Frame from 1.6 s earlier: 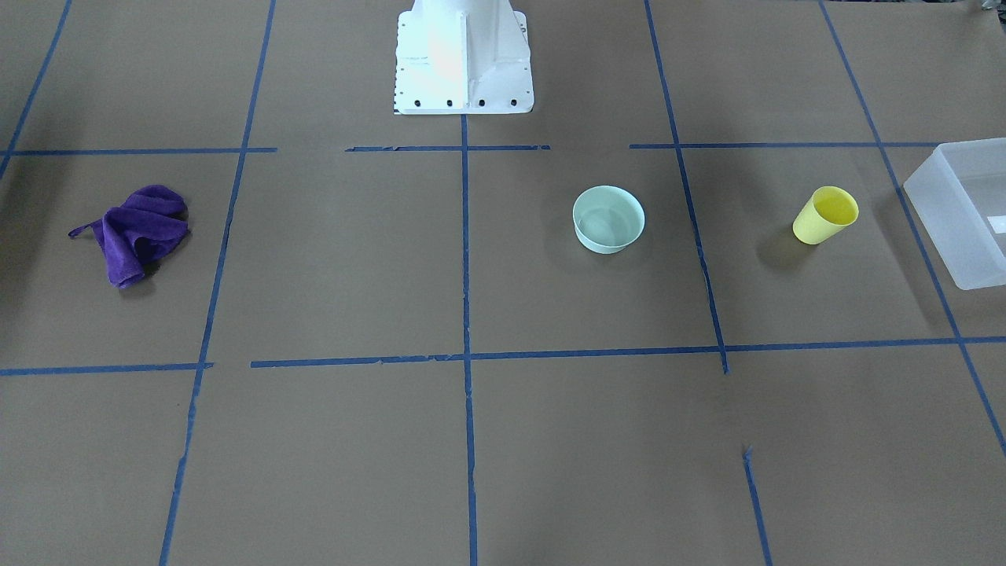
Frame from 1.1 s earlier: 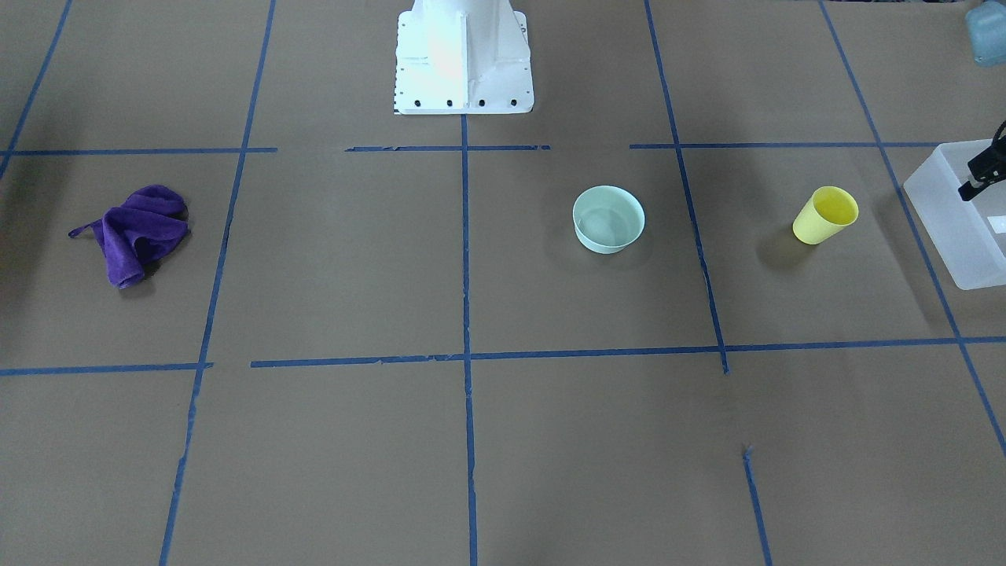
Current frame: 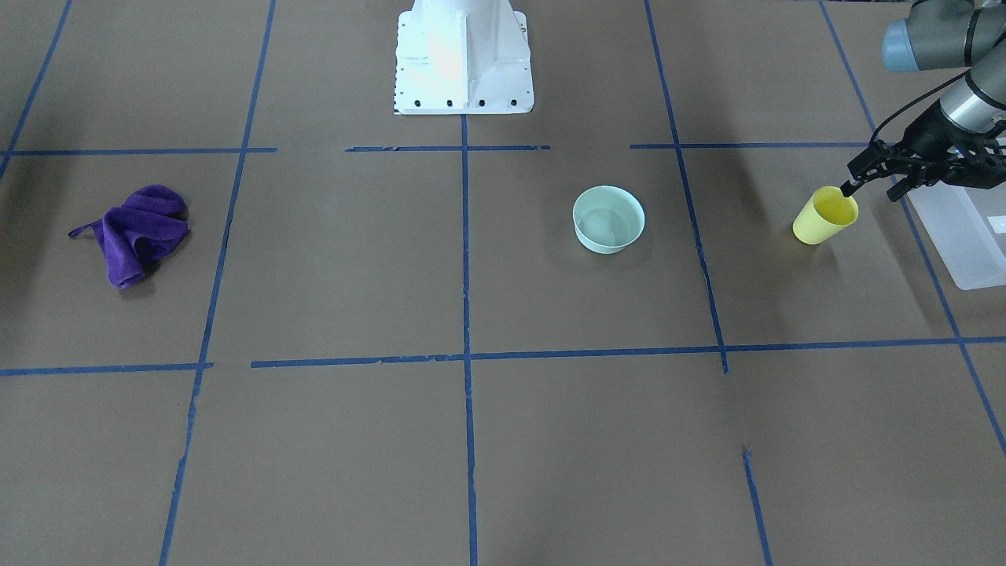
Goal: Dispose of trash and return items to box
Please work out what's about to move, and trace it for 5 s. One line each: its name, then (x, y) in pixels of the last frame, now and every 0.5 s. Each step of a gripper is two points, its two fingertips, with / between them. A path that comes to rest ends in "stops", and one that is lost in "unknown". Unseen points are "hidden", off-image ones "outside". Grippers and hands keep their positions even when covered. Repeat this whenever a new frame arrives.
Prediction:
robot's left gripper: (885, 199)/(842, 194) (870, 208)/(828, 204) (864, 217)/(824, 213) (844, 221)/(830, 220) (828, 214)/(827, 214) (830, 203)/(828, 203) (851, 203)/(849, 202) (941, 216)/(939, 216) outside outside outside
robot's right gripper: outside outside outside outside outside outside outside (54, 238)/(1, 245) (127, 230)/(74, 238) (153, 220)/(101, 227) (147, 219)/(119, 223)

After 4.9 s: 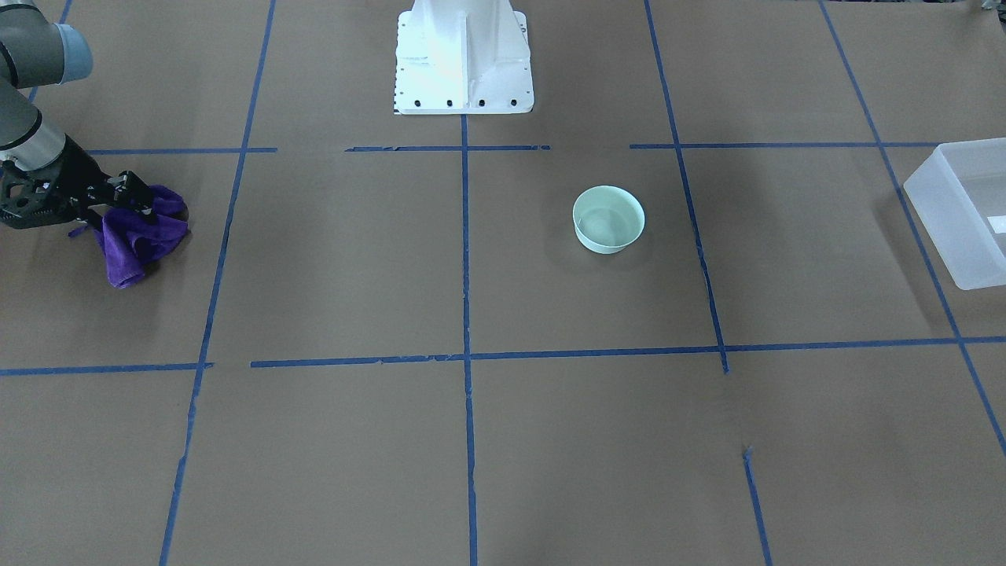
purple cloth: (138, 233) (133, 223) (98, 210) hidden hidden hidden hidden hidden hidden hidden hidden
robot's left gripper: outside outside outside outside outside outside/(993, 202) outside/(1004, 199) outside outside/(956, 187) (930, 189)/(872, 182) (831, 178)/(778, 175)
robot's right gripper: (151, 219)/(114, 224) (126, 205)/(122, 206) (84, 189)/(80, 190) outside outside outside outside outside outside outside outside

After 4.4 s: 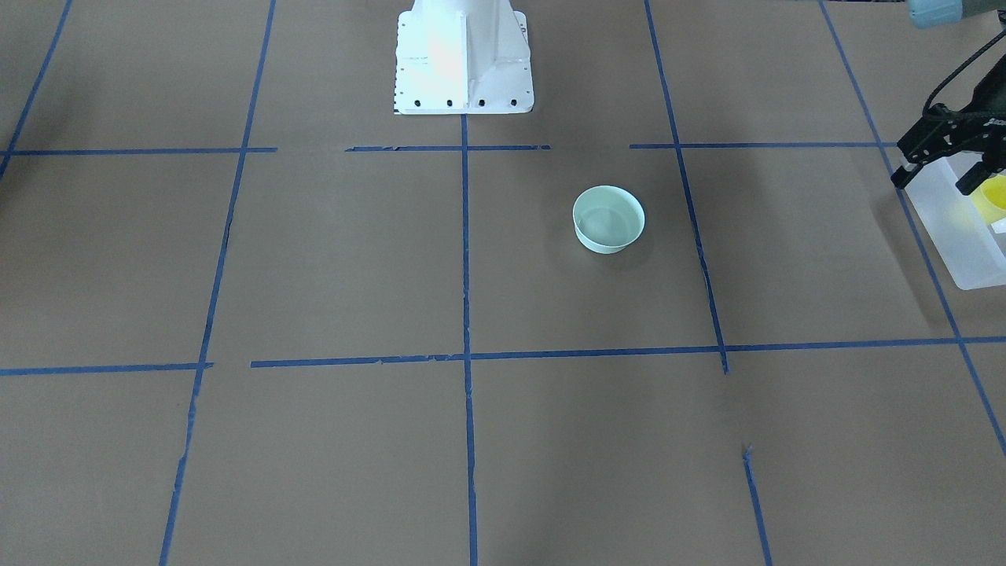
pale green bowl: (608, 219) (608, 219) (608, 219) (608, 219) (608, 219) (607, 219) (615, 219) (658, 217) (763, 229) (875, 242) (986, 255)
robot's left gripper: (959, 193)/(898, 186) (857, 179)/(803, 175) (762, 184)/(713, 184) (687, 209)/(641, 214) (653, 214)/(610, 220) (641, 218)/(619, 221) (634, 209)/(633, 209) (684, 212)/(682, 213) (783, 233)/(781, 233) (924, 251)/(921, 251) outside

